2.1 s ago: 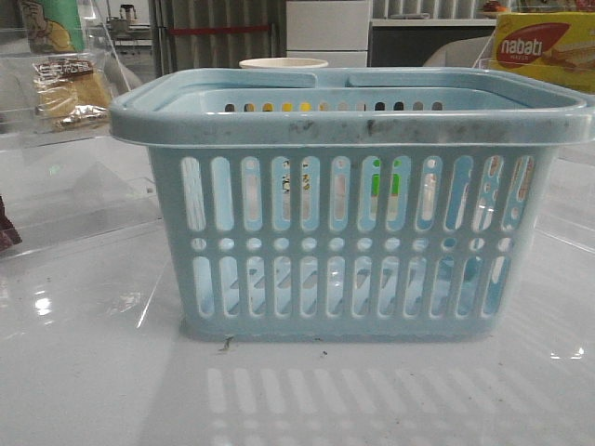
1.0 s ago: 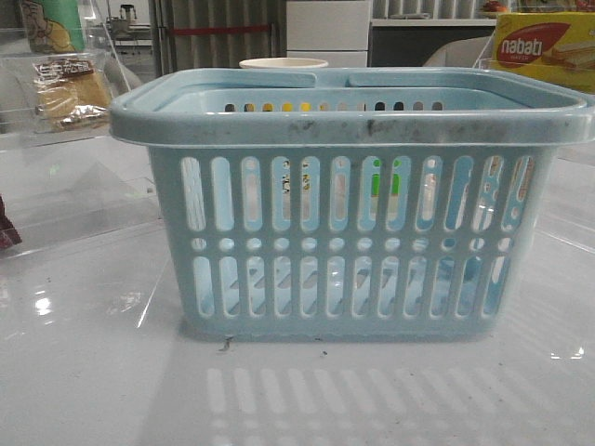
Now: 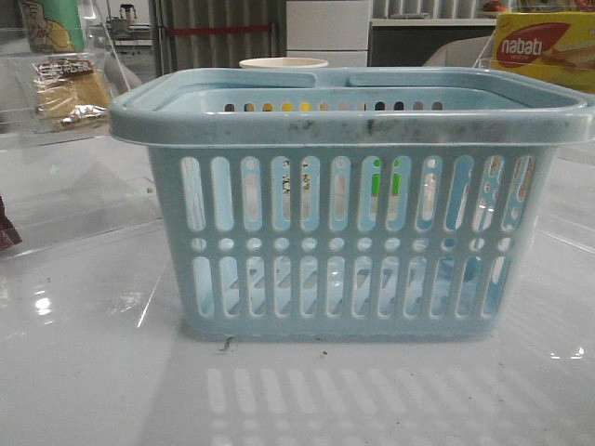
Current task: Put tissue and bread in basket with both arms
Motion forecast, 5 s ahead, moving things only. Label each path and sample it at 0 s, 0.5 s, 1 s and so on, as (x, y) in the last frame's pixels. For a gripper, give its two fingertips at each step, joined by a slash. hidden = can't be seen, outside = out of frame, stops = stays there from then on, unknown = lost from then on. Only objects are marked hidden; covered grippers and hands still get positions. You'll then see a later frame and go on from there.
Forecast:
black and white tissue pack: hidden hidden hidden hidden hidden hidden hidden hidden (474, 6) (398, 184) (410, 214)

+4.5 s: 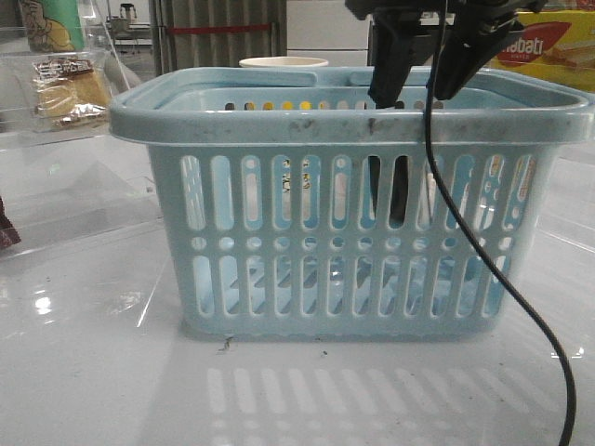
black and white tissue pack: (398, 184) (410, 214) (423, 243) (433, 268) stops
bread in clear wrapper: (71, 92) (71, 92) (71, 92) (71, 92) (71, 92) (71, 92) (75, 92) (76, 75) (71, 44) hidden hidden
left gripper: outside outside outside (2, 76)/(34, 78) (13, 85)/(55, 88) (25, 95)/(75, 98) (40, 100)/(66, 102) (42, 80)/(55, 80) (30, 41)/(43, 41) outside outside

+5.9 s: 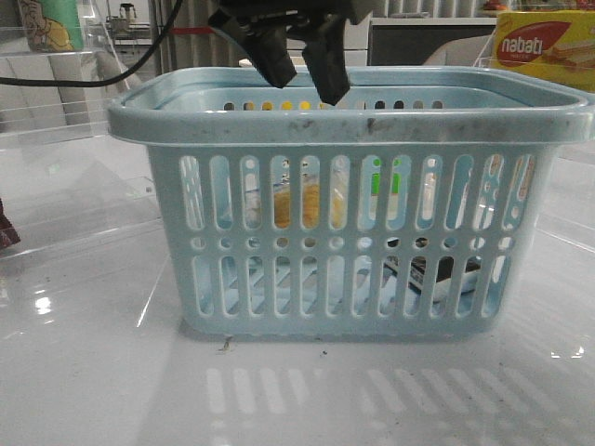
bread in clear wrapper: (301, 198) (322, 244) stops

